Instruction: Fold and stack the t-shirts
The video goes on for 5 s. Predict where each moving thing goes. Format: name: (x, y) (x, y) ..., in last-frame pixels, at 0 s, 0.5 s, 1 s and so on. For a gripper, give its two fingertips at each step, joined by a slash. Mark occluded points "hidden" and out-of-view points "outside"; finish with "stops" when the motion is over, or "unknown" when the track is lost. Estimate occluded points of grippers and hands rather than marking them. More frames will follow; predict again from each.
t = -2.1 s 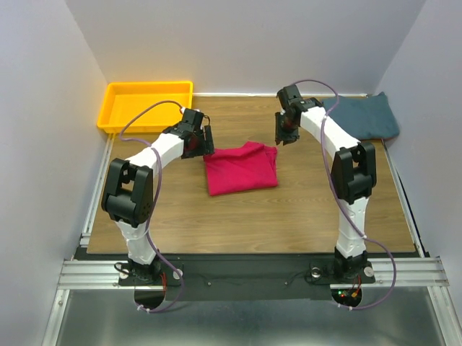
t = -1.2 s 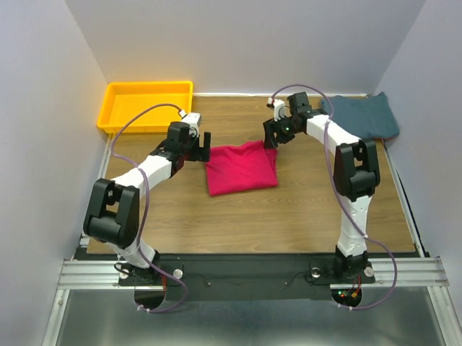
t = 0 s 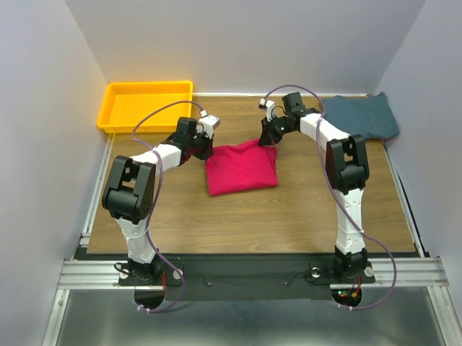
red t-shirt: (241, 167) (244, 161) (245, 164) (245, 163) (245, 163) (245, 162) stops
robot's left gripper: (213, 153)/(213, 153) (216, 142)/(216, 142) (218, 149)/(218, 149) (211, 143)/(219, 145) (210, 122)/(216, 122) (223, 145)/(226, 145) (221, 142)/(225, 142) (221, 128)/(227, 128) (215, 161)/(226, 159) (243, 152)/(255, 156) (268, 164)/(272, 166)
robot's right gripper: (258, 145)/(258, 145) (266, 134)/(266, 134) (269, 145)/(269, 145) (269, 140)/(274, 137) (258, 130)/(263, 130) (253, 141)/(258, 142) (260, 141)/(264, 143) (262, 134)/(267, 135) (266, 151)/(272, 153) (291, 147)/(302, 149) (311, 163)/(324, 167)

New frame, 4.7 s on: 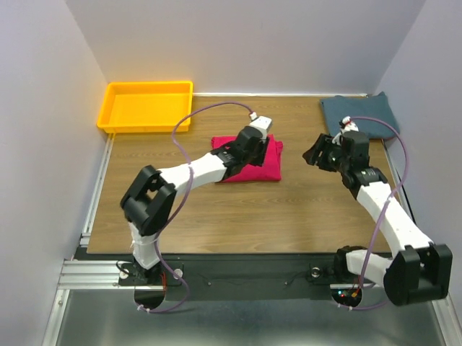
red t-shirt: (247, 159) (247, 160) (247, 160) (247, 161) (247, 161) (245, 161) (244, 160) (244, 161) (245, 164) (260, 162) (293, 147)
robot's left gripper: (257, 153)/(264, 156) (270, 176)/(274, 178) (260, 184)/(272, 191) (262, 178)/(276, 188) (272, 183)/(283, 196) (272, 190)/(272, 190) (270, 189)/(270, 189) (271, 186)/(271, 186) (274, 185)/(274, 185) (266, 170)/(286, 179) (188, 150)/(211, 149)
robot's right gripper: (303, 154)/(316, 158) (312, 164)/(325, 169) (312, 164)/(326, 170) (319, 175)/(341, 185) (321, 178)/(341, 190) (311, 180)/(330, 191) (291, 161)/(304, 175) (276, 153)/(286, 167) (262, 155)/(271, 165) (276, 154)/(276, 154) (317, 122)/(317, 122)

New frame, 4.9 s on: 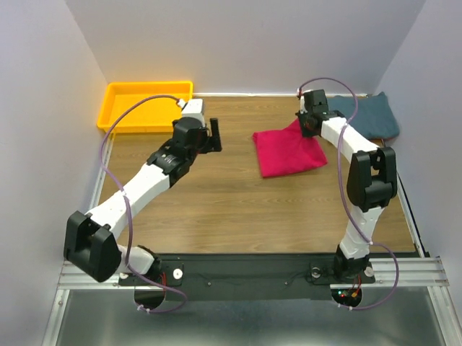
red t-shirt: (289, 151) (312, 131) (330, 118) (338, 114) (345, 113) (349, 112) (354, 110) (359, 107) (356, 110) stops
robot's left gripper: (197, 138)/(220, 138) (178, 171)/(201, 171) (177, 173)/(200, 174) (178, 175)/(200, 175) (179, 174)/(201, 174) (178, 174)/(201, 175) (178, 174)/(201, 175) (178, 174)/(200, 175) (177, 172)/(200, 172) (156, 156)/(182, 152) (115, 169)/(140, 160)
robot's right gripper: (309, 133)/(309, 133) (333, 95)/(333, 95) (349, 90)/(349, 90) (353, 84)/(353, 84) (369, 88)/(369, 88) (368, 98)/(368, 98) (376, 94)/(376, 94) (380, 85)/(383, 84) (373, 90)/(392, 86) (423, 61)/(457, 75) (422, 139)/(456, 159)

